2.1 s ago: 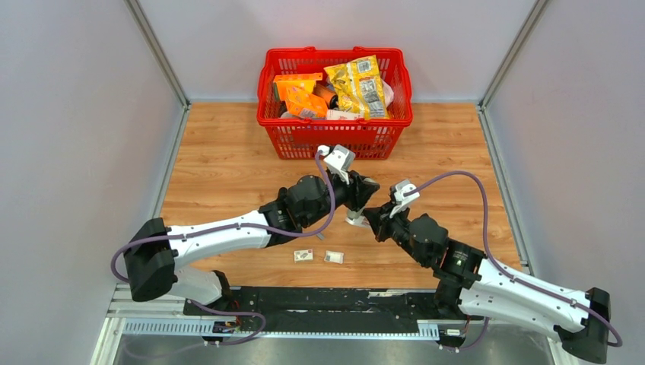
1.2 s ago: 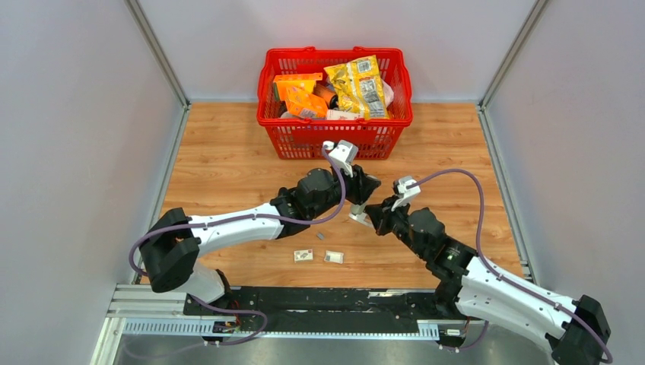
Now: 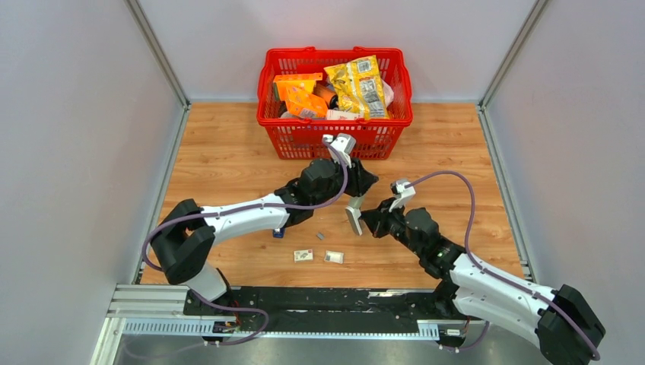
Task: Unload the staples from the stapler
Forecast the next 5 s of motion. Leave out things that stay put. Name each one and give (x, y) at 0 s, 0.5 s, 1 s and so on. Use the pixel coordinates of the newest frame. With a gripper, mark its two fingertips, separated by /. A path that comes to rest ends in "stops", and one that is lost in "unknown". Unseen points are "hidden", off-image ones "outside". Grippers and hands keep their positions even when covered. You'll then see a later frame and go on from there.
grey and white stapler: (356, 211) (357, 210) (357, 208) (358, 210) (358, 213) (360, 209) (360, 203) (355, 202) (348, 204) (339, 199) (334, 197)
robot's left gripper: (370, 173)/(376, 175) (372, 175)/(378, 176) (373, 175)/(379, 175) (373, 182)/(379, 183) (373, 187)/(379, 187) (370, 192)/(376, 193) (369, 186)/(375, 187) (363, 181)/(369, 182) (358, 184)/(364, 185) (349, 181)/(354, 182) (347, 175)/(352, 176)
robot's right gripper: (359, 213)/(359, 213) (361, 213)/(361, 213) (360, 217)/(360, 217) (361, 218)/(361, 218) (361, 217)/(361, 217) (363, 214)/(363, 214) (376, 209)/(376, 209) (373, 215)/(373, 215) (356, 201)/(356, 201) (345, 195)/(345, 195) (339, 187)/(339, 187)

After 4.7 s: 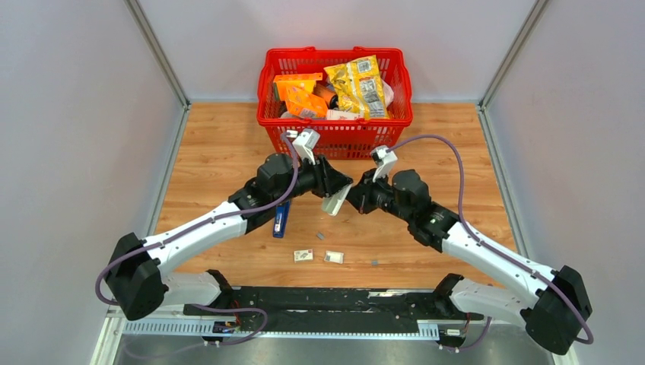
grey and white stapler: (337, 198) (333, 197) (299, 202) (266, 207) (261, 207) (264, 205) stops
robot's left gripper: (348, 180)/(354, 182) (342, 177)/(348, 179) (305, 188)/(313, 190) (257, 187)/(265, 187) (261, 190)/(268, 189) (263, 187)/(271, 187) (267, 191)/(274, 191) (261, 189)/(274, 189) (255, 178)/(277, 179) (267, 182)/(287, 185) (268, 199)/(286, 205)
robot's right gripper: (341, 192)/(341, 192) (340, 191)/(340, 191) (354, 194)/(354, 194) (355, 205)/(355, 205) (355, 209)/(355, 209) (355, 209)/(355, 209) (355, 210)/(355, 210) (354, 212)/(358, 209) (351, 214)/(359, 208) (335, 230)/(347, 221) (321, 243)/(334, 231)

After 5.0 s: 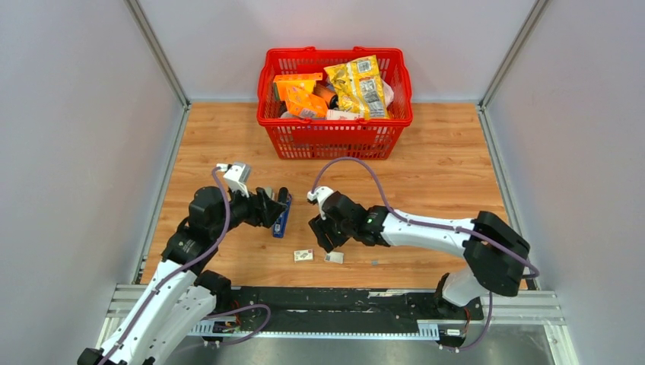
robot's right gripper: (319, 242)/(332, 231) (315, 240)/(326, 230) (316, 237)/(323, 231) (317, 237)/(322, 233) (318, 236)/(320, 234) (319, 231)/(321, 229) (327, 238)/(330, 236) (333, 246)/(336, 246) (332, 254)/(335, 254) stops

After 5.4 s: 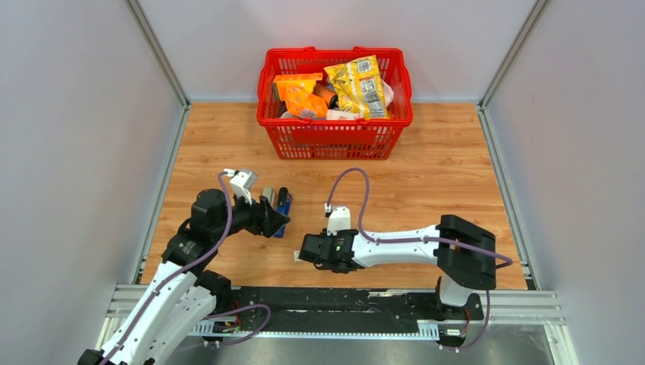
robot's right gripper: (333, 253)/(340, 253) (353, 251)/(366, 250) (368, 256)/(383, 248) (362, 257)/(374, 251) (370, 263)/(370, 263) (375, 270)/(375, 270) (373, 268)/(373, 268) (373, 262)/(373, 262) (372, 253)/(372, 253) (362, 238)/(372, 236) (372, 251)/(391, 247)

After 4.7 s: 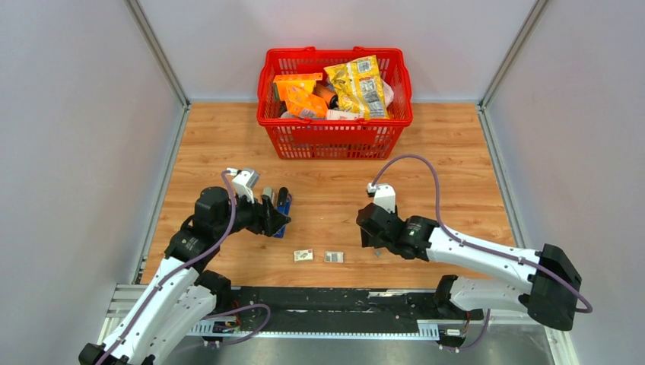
robot's right gripper: (364, 235)/(381, 232) (371, 255)/(390, 250) (369, 254)/(384, 250) (370, 252)/(382, 249) (372, 253)/(381, 251) (370, 254)/(379, 252) (368, 255)/(375, 253) (370, 254)/(373, 253) (361, 253)/(363, 252) (342, 257)/(344, 256) (335, 255)/(338, 254)

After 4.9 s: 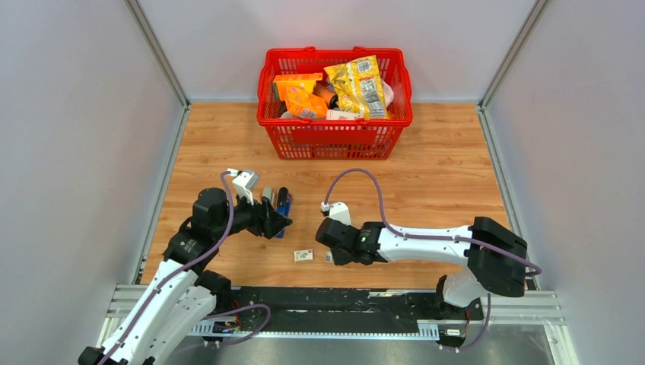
robot's left gripper: (276, 212)/(291, 220) (276, 212)/(291, 220) (276, 212)/(291, 220) (277, 214)/(291, 220) (286, 228)/(286, 228) (285, 248)/(285, 248) (284, 257)/(284, 257) (289, 253)/(289, 253) (294, 253)/(294, 253) stops
robot's right gripper: (335, 255)/(338, 254) (335, 256)/(338, 254) (334, 255)/(340, 253) (337, 253)/(342, 251) (342, 253)/(348, 251) (343, 252)/(350, 250) (340, 253)/(348, 252) (340, 256)/(346, 255) stops

